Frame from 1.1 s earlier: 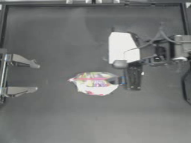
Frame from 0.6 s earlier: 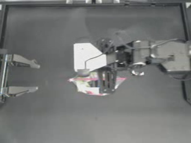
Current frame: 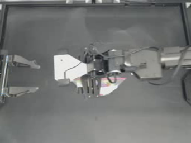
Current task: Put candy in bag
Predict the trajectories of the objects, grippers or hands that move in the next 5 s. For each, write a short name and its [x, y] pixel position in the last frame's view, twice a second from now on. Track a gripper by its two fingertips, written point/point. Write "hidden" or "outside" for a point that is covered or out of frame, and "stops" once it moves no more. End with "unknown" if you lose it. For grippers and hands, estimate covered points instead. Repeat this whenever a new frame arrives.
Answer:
left gripper: [40, 67]/[38, 88] [39, 68]/[38, 88] [37, 68]/[36, 88] [37, 68]/[35, 88] [37, 68]/[35, 88] [37, 68]/[35, 88] [37, 69]/[36, 88] [38, 69]/[36, 89] [41, 70]/[40, 90] [49, 71]/[48, 90] [60, 70]/[61, 88]
right gripper: [73, 67]/[75, 85] [70, 71]/[72, 86] [71, 74]/[73, 84] [72, 76]/[73, 83] [73, 77]/[73, 82] [73, 79]/[73, 80] [73, 79]/[73, 80] [73, 78]/[74, 79] [75, 77]/[76, 79] [78, 78]/[78, 79] [79, 78]/[79, 79]

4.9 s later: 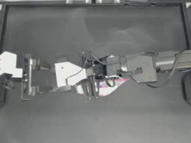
left gripper: [58, 70]/[58, 88] [68, 70]/[68, 87] [72, 70]/[73, 86] [74, 71]/[74, 84] [74, 73]/[75, 82] [74, 76]/[75, 80] [75, 77]/[75, 79] [74, 78]/[74, 79] [74, 79]/[74, 80] stops
right gripper: [79, 78]/[80, 79] [78, 78]/[79, 79] [78, 77]/[79, 78] [78, 77]/[78, 78] [78, 77]/[78, 78] [78, 77]/[78, 78] [78, 77]/[79, 78] [79, 78]/[79, 79] [83, 79]/[83, 80] [90, 79]/[90, 80] [97, 80]/[98, 81]

